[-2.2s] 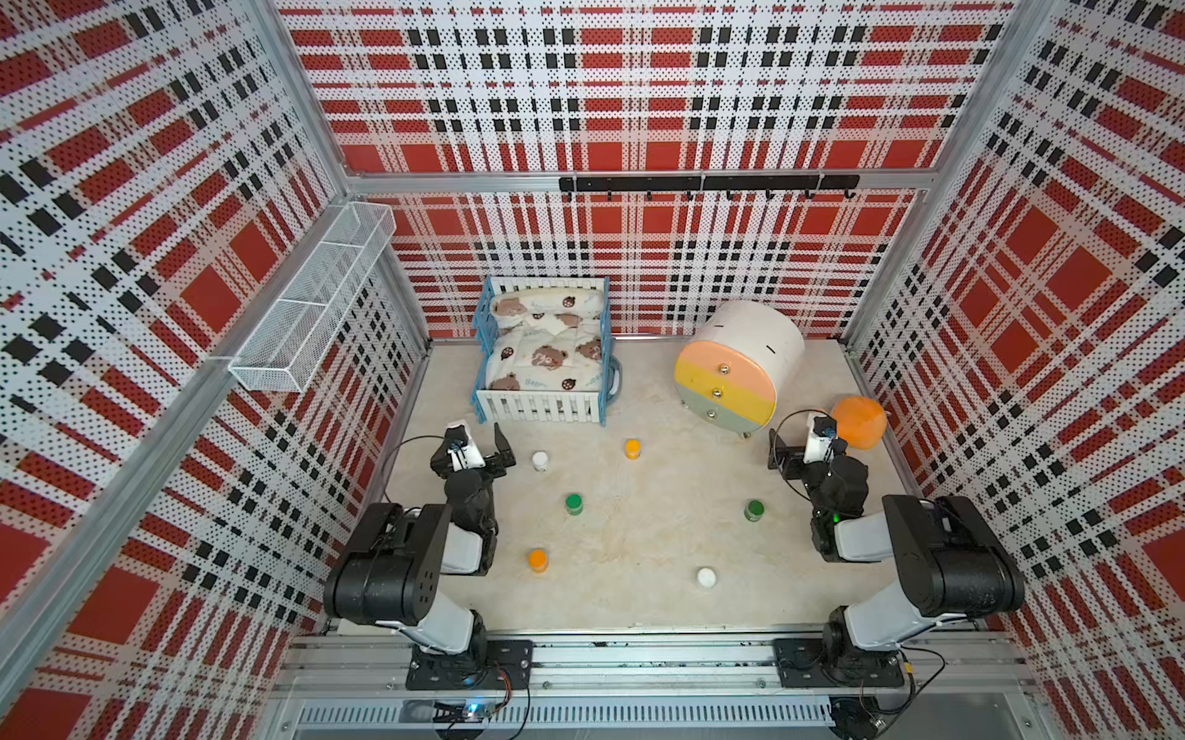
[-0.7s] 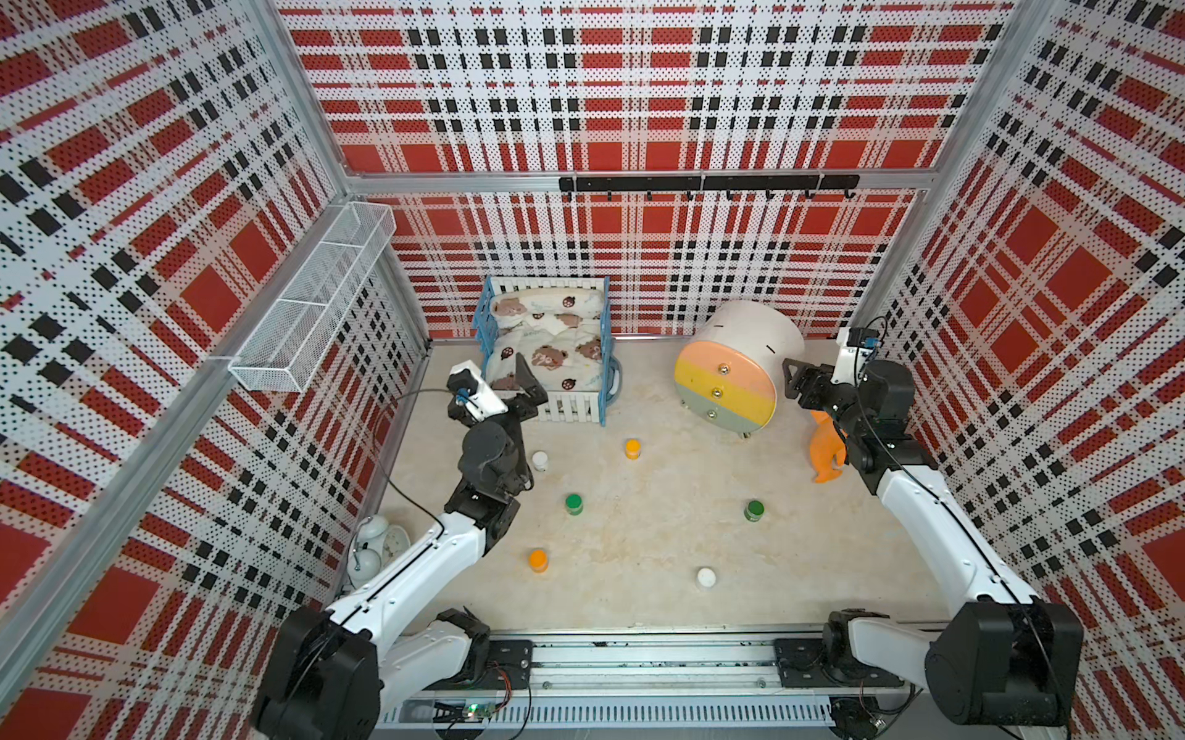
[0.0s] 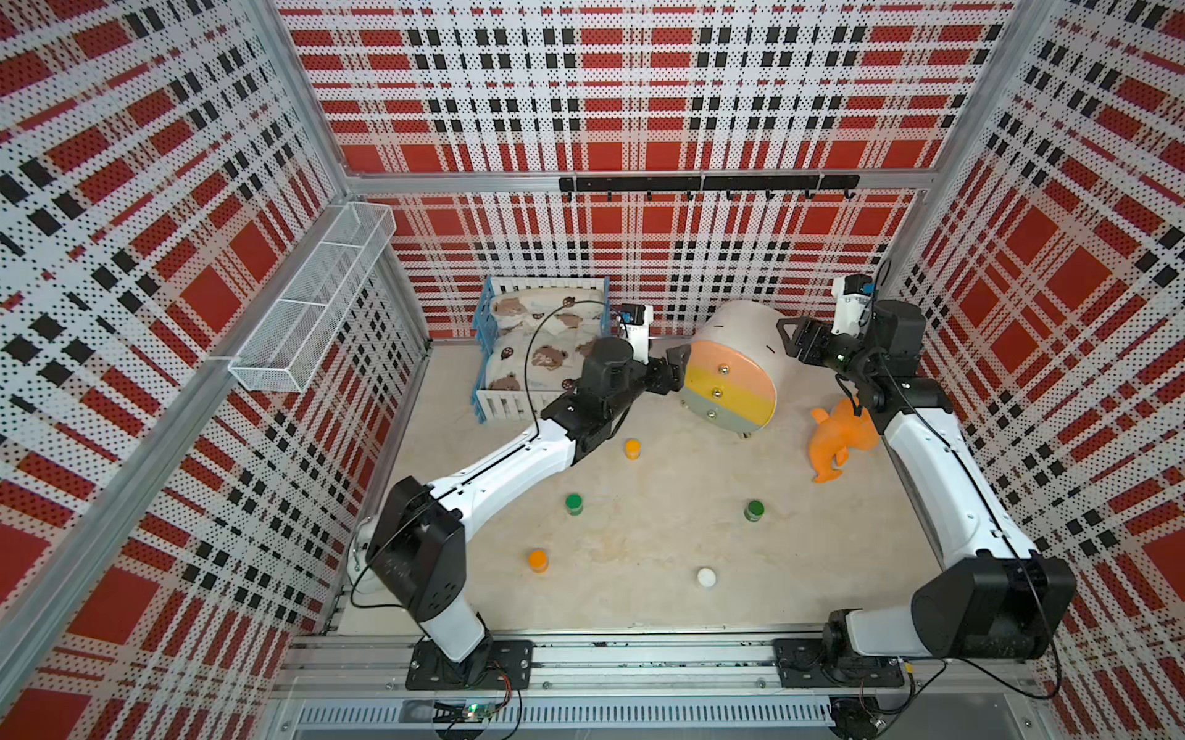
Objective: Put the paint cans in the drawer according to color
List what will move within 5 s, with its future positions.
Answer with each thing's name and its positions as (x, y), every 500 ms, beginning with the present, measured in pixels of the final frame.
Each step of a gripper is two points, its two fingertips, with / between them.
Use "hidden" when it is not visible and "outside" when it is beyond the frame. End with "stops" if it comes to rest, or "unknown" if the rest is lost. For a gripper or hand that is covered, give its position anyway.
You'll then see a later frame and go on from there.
robot's left gripper: (651, 343)/(688, 348) (696, 367)/(717, 370) (715, 369)/(733, 372) (720, 367)/(733, 369) (719, 364)/(732, 365) (721, 366)/(732, 368) (720, 367)/(730, 368) (707, 382)/(717, 384) (697, 394)/(707, 397) (681, 395)/(700, 401) (674, 389)/(699, 398)
robot's right gripper: (778, 323)/(805, 328) (769, 319)/(791, 325) (754, 314)/(774, 319) (744, 320)/(762, 324) (742, 321)/(759, 324) (742, 321)/(759, 324) (743, 321)/(759, 324) (742, 323)/(758, 326) (742, 323)/(758, 326) (742, 323)/(758, 326) (759, 321)/(779, 324)

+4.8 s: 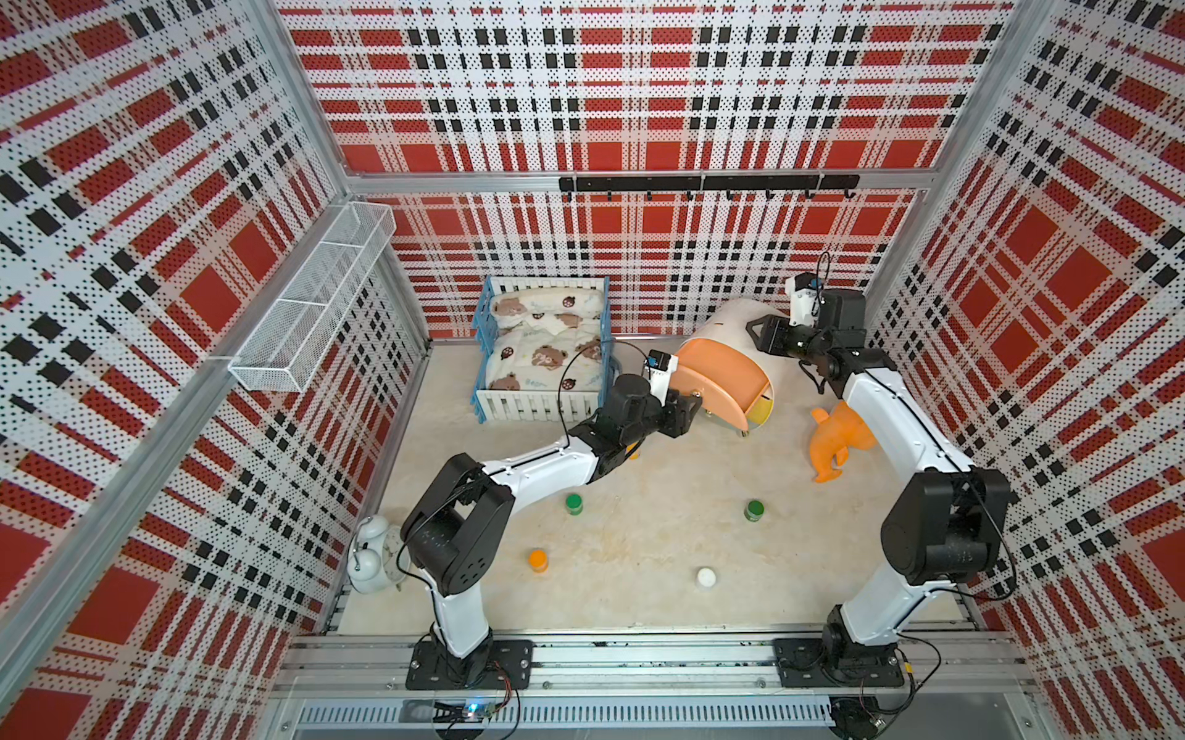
robot's left gripper: (678, 393)/(701, 401) (662, 399)/(687, 408) (598, 414)/(627, 415) (558, 423)/(587, 420) stops
robot's right gripper: (747, 325)/(765, 328) (769, 357)/(790, 361) (746, 449)/(766, 452) (689, 555)/(711, 552) (690, 574)/(715, 573) (691, 580)/(720, 579) (696, 579)/(721, 578) (692, 561)/(709, 560) (704, 471)/(722, 471) (735, 391)/(753, 393) (736, 378)/(753, 380)

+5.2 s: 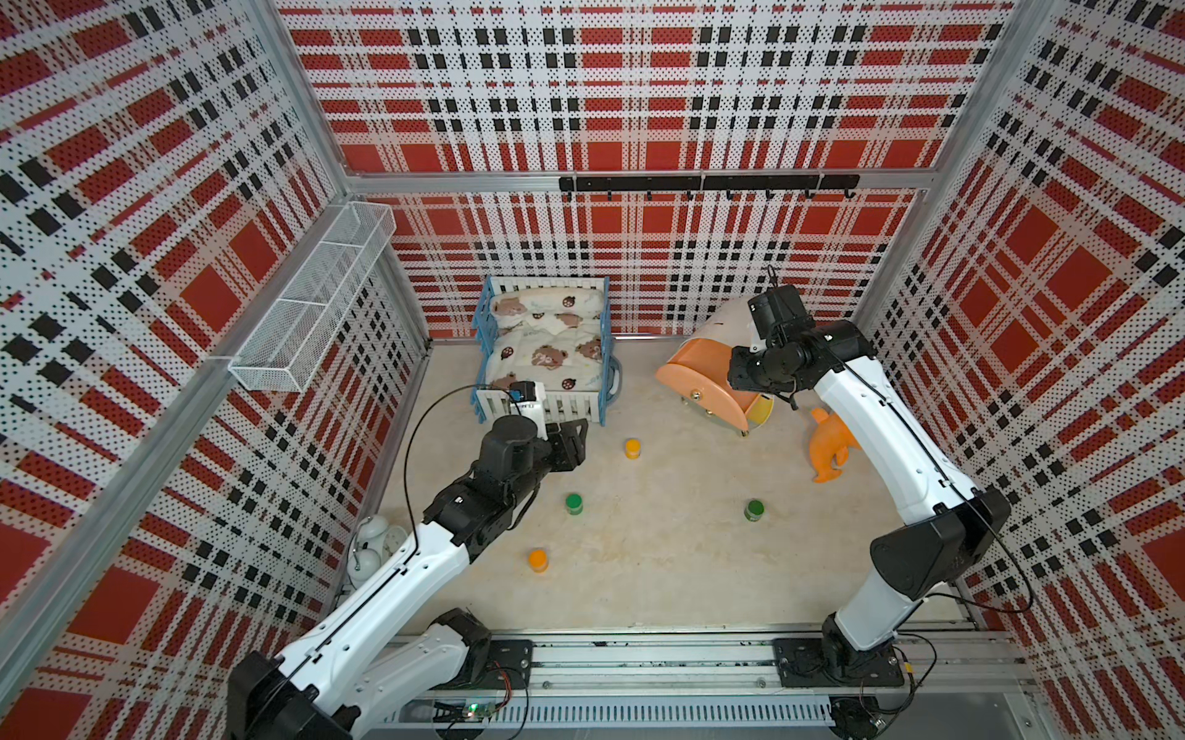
robot's left gripper: (555, 426)/(585, 423) (555, 426)/(585, 423) (556, 427)/(585, 423) (552, 425)/(581, 422) (529, 424)/(558, 416) (515, 438)/(540, 428) (531, 452)/(555, 444) (523, 455)/(551, 447) (525, 462)/(550, 455) (528, 461)/(547, 455) (532, 450)/(549, 445)
robot's right gripper: (733, 376)/(750, 378) (731, 374)/(747, 376) (729, 376)/(745, 378) (725, 370)/(753, 373) (745, 368)/(773, 369) (746, 416)/(773, 415) (753, 439)/(781, 438) (754, 450)/(782, 451) (758, 449)/(786, 450) stops

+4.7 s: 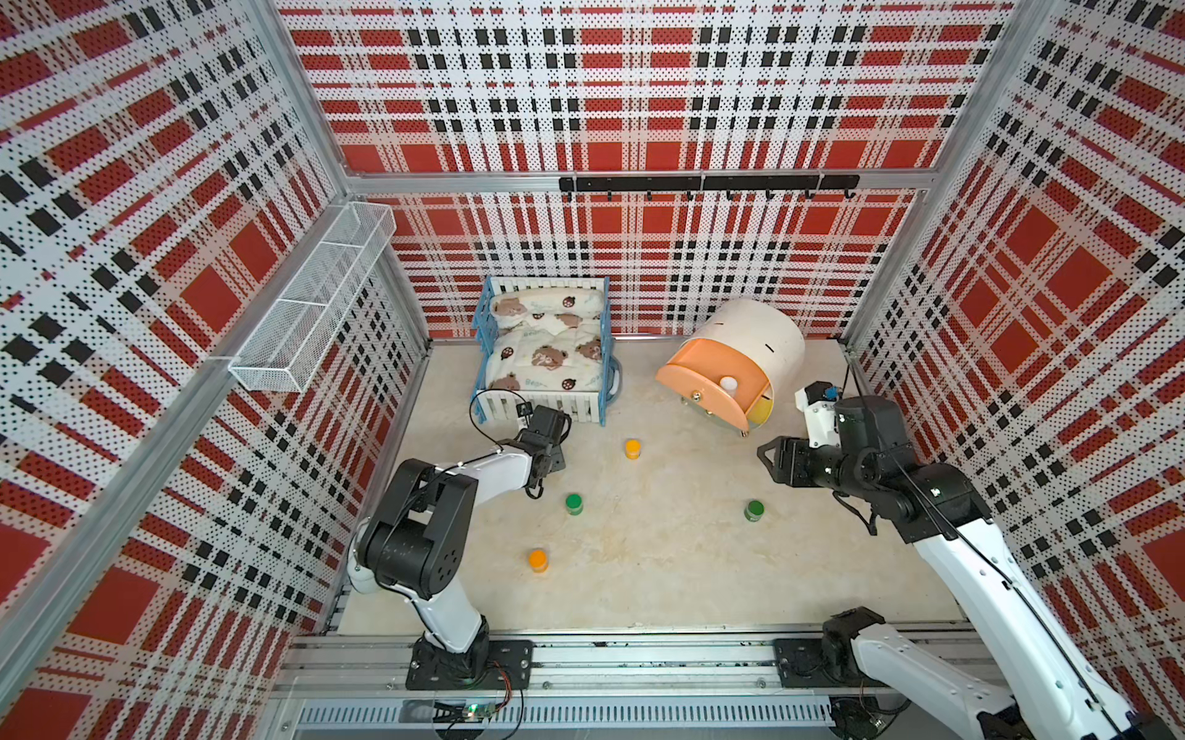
robot's left gripper: (530, 460)/(545, 455) (543, 426)/(560, 422) (601, 345)/(621, 343) (673, 326)/(693, 328) (688, 340)/(705, 344) (683, 342)/(700, 348) (686, 343)/(704, 349) (680, 334)/(710, 346) (675, 347)/(708, 360) (648, 400)/(671, 404) (672, 401)/(689, 402)
robot's right gripper: (759, 451)/(788, 452) (773, 437)/(802, 440) (807, 376)/(837, 383) (796, 327)/(824, 333) (769, 342)/(794, 347) (766, 345)/(790, 350) (767, 346)/(791, 350) (765, 348)/(789, 352) (766, 314)/(794, 318) (766, 276)/(790, 282) (757, 282)/(778, 287)

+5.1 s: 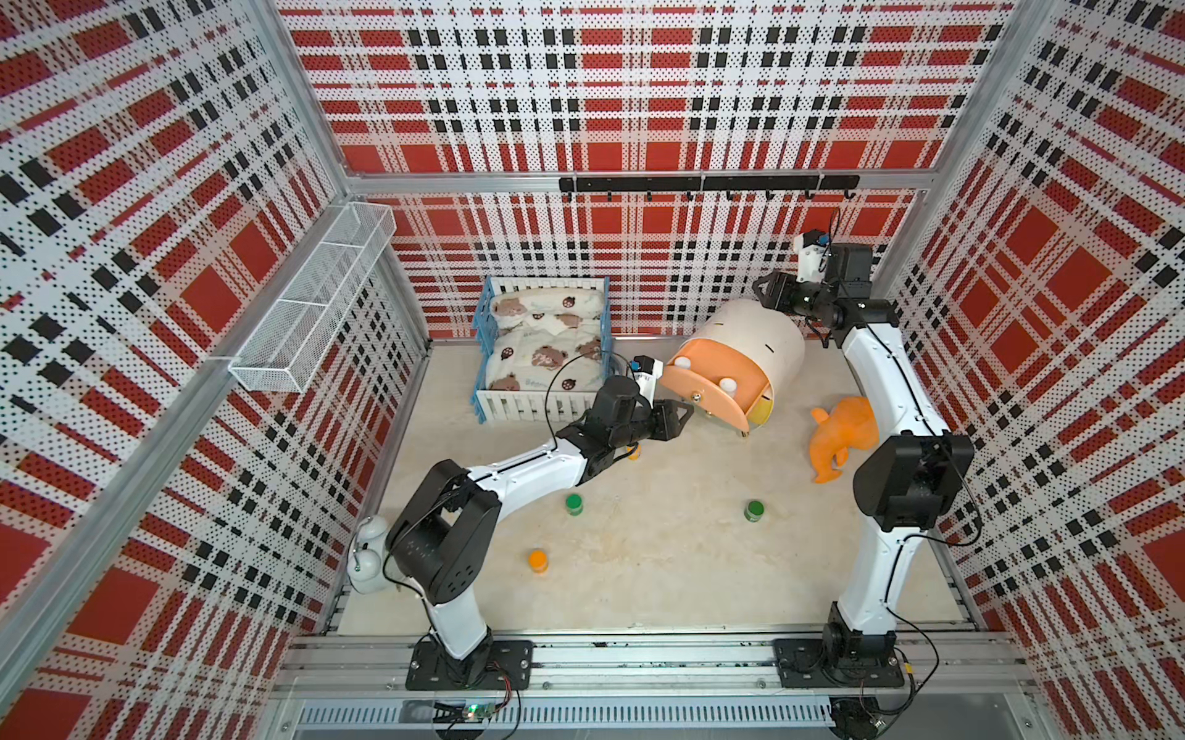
orange drawer: (715, 381) (715, 381) (715, 381) (717, 377) (723, 371) (726, 367) stops
robot's left gripper: (677, 409)/(694, 410) (693, 400)/(707, 401) (695, 397)/(706, 397) (698, 386)/(707, 386) (706, 378)/(715, 378) (712, 372)/(721, 371) (719, 365)/(728, 365) (722, 363)/(732, 363) (705, 382)/(723, 383) stops

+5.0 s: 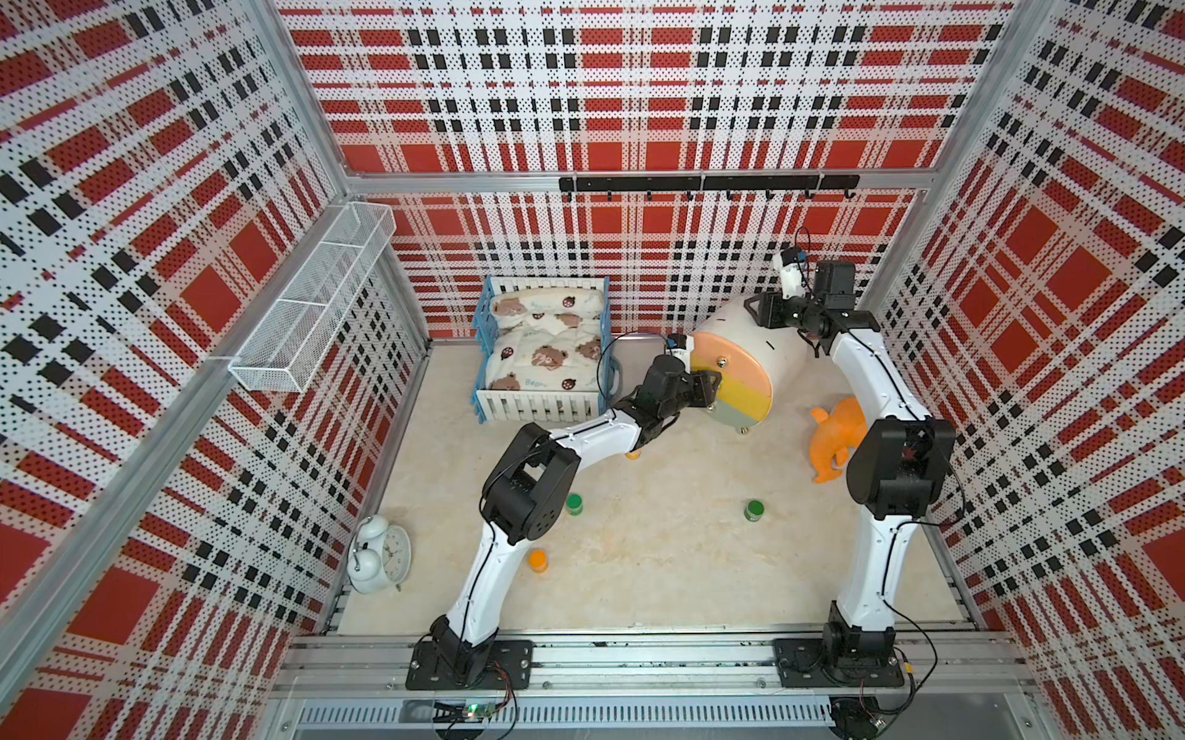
white rounded drawer cabinet: (748, 359) (748, 359) (748, 359) (747, 359) (743, 361) (738, 365) (732, 366) (735, 370) (741, 377) stops
orange drawer: (731, 361) (731, 361) (731, 361) (731, 361) (726, 364) (717, 368) (709, 370) (713, 375) (722, 383) stops
yellow drawer: (726, 387) (726, 387) (726, 387) (725, 388) (720, 394) (711, 400) (702, 400) (706, 405) (715, 414) (709, 420) (702, 422)
robot's left gripper: (706, 377)/(722, 376) (710, 379)/(726, 379) (711, 387)/(727, 387) (714, 387)/(723, 386) (703, 402)/(711, 403) (692, 412)/(700, 414) (677, 408)/(684, 409) (678, 414)/(686, 415) (693, 426)/(701, 428) (684, 432)/(692, 434) (671, 434)/(681, 437)
robot's right gripper: (747, 303)/(764, 302) (747, 303)/(764, 302) (747, 303)/(764, 302) (747, 303)/(764, 302) (747, 304)/(764, 303) (747, 305)/(764, 304) (747, 310)/(763, 309) (746, 311)/(764, 310) (726, 331)/(748, 325) (728, 350)/(751, 344) (731, 348)/(753, 342)

